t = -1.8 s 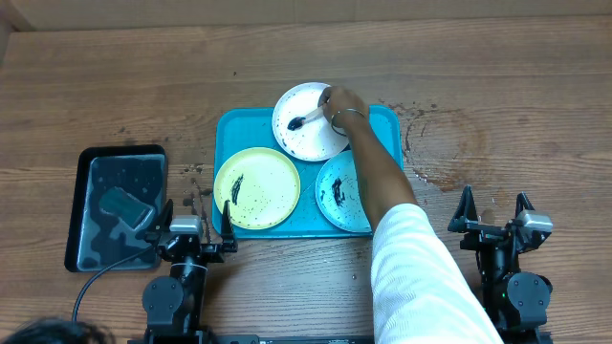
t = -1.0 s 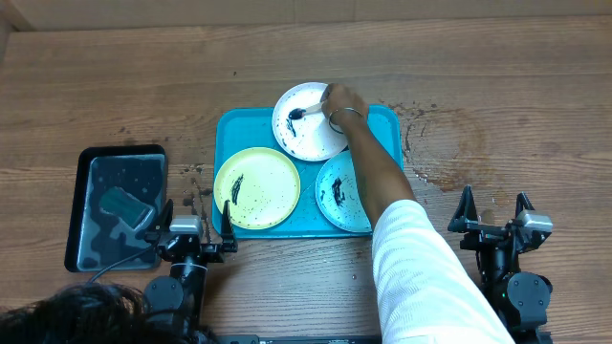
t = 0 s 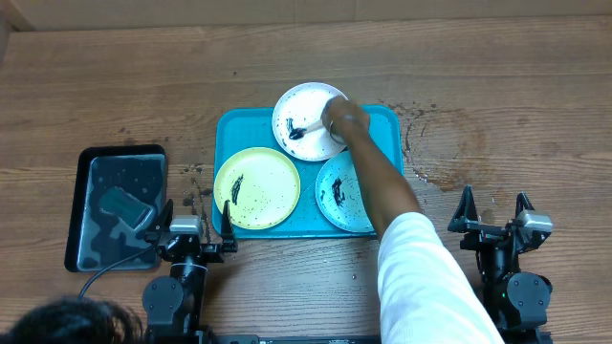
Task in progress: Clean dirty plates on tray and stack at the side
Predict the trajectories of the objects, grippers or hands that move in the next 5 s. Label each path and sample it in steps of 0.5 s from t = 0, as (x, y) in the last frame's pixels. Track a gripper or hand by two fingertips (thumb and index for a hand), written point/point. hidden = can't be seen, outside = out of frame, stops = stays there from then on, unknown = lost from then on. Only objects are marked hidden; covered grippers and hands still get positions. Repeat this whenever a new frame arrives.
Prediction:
small brush with dark tip: (312, 128) (419, 53) (484, 8) hidden hidden hidden hidden hidden hidden hidden hidden
human hand: (326, 125)/(322, 118) (422, 67)/(432, 49) (480, 32)/(497, 8) outside outside outside outside outside outside outside outside

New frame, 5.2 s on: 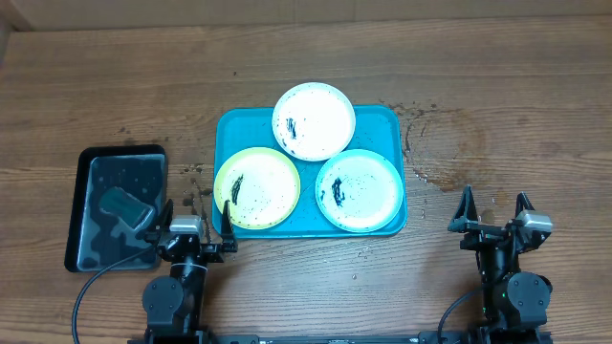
left gripper: (170, 200)/(227, 201) (170, 200)/(227, 201) (170, 200)/(227, 201) (170, 200)/(227, 201) (170, 200)/(227, 201) (170, 200)/(227, 201) (151, 188)/(220, 188) (125, 172)/(212, 172) (99, 156)/(203, 155) (132, 161)/(167, 194) (155, 169)/(139, 223)

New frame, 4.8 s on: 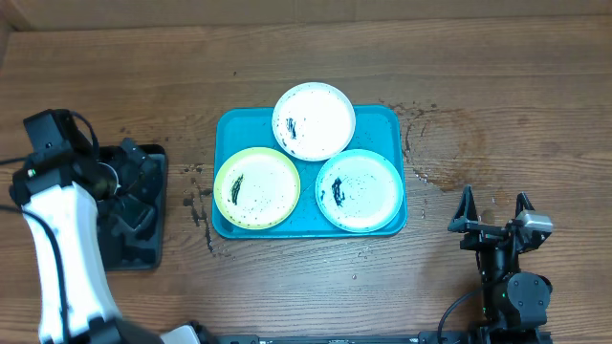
left gripper: (156, 166)/(142, 223) (152, 175)/(135, 223) (148, 184)/(128, 224) (145, 191)/(124, 223) (140, 198)/(122, 219) (134, 200)/(121, 211) (131, 194)/(118, 205) (133, 191)/(117, 207) (139, 188)/(117, 215) (146, 186)/(117, 222) (141, 193)/(119, 216)

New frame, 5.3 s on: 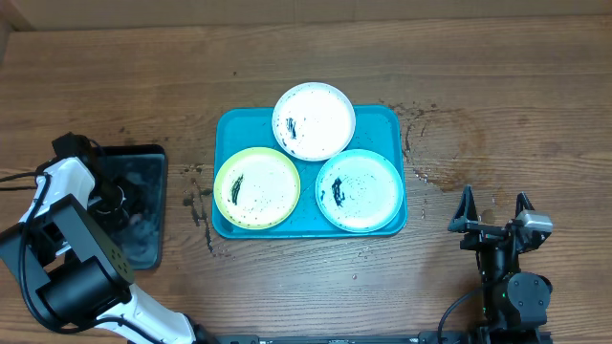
dark green sponge: (128, 207) (128, 208) (129, 208) (129, 208) (129, 206) (128, 204) (111, 195) (110, 186) (118, 192) (122, 193) (118, 172)
left gripper: (137, 199)/(121, 210) (141, 194)/(120, 214) (146, 189)/(119, 218) (147, 188)/(118, 219) (136, 199)/(122, 208) (134, 196)/(121, 206) (115, 189)/(103, 199) (114, 179)/(103, 188) (121, 184)/(109, 194) (127, 186)/(115, 195) (123, 165)/(111, 175)

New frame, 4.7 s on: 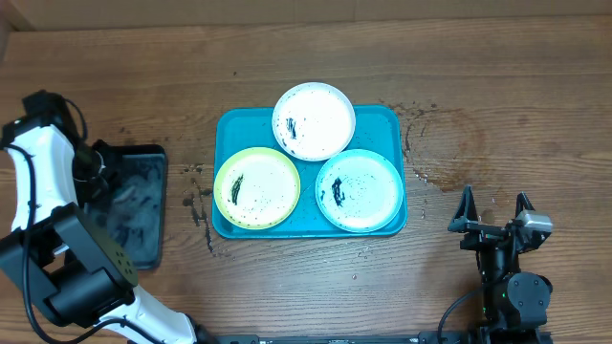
dark green sponge: (114, 184) (121, 164) (206, 183) (257, 195) stops
left gripper: (119, 178)/(107, 187) (125, 156)/(114, 167) (211, 178)/(199, 185) (257, 181)/(237, 187) (242, 153)/(204, 168) (230, 132)/(178, 154) (232, 136)/(179, 159) (234, 137)/(181, 161) (234, 137)/(181, 161) (233, 137)/(181, 161) (233, 143)/(184, 165)
right gripper: (468, 186)/(522, 193) (468, 186)/(522, 193) (468, 186)/(522, 193) (463, 188)/(514, 191) (452, 193)/(495, 186) (453, 206)/(485, 183) (447, 181)/(479, 156) (356, 154)/(373, 140) (300, 162)/(304, 152) (293, 177)/(297, 169) (288, 181)/(293, 175)

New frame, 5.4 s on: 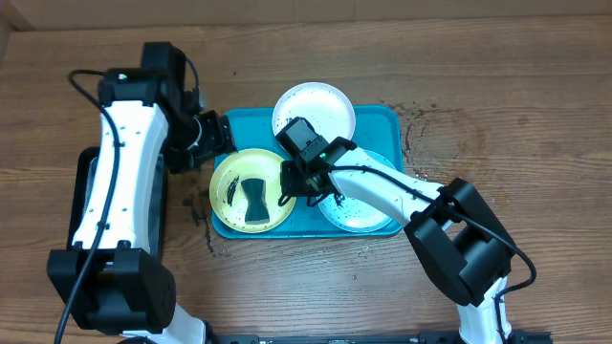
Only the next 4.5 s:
dark green sponge: (255, 201) (258, 201) (259, 201) (260, 201) (260, 201) (260, 200) (260, 200) (252, 198) (236, 187) (259, 180)
left gripper: (232, 148)/(187, 169) (235, 163)/(193, 179) (249, 174)/(207, 187) (259, 179)/(222, 190) (263, 183)/(228, 194) (266, 188)/(235, 198) (267, 191)/(241, 199) (257, 194)/(243, 197) (242, 182)/(229, 186) (263, 174)/(251, 180)

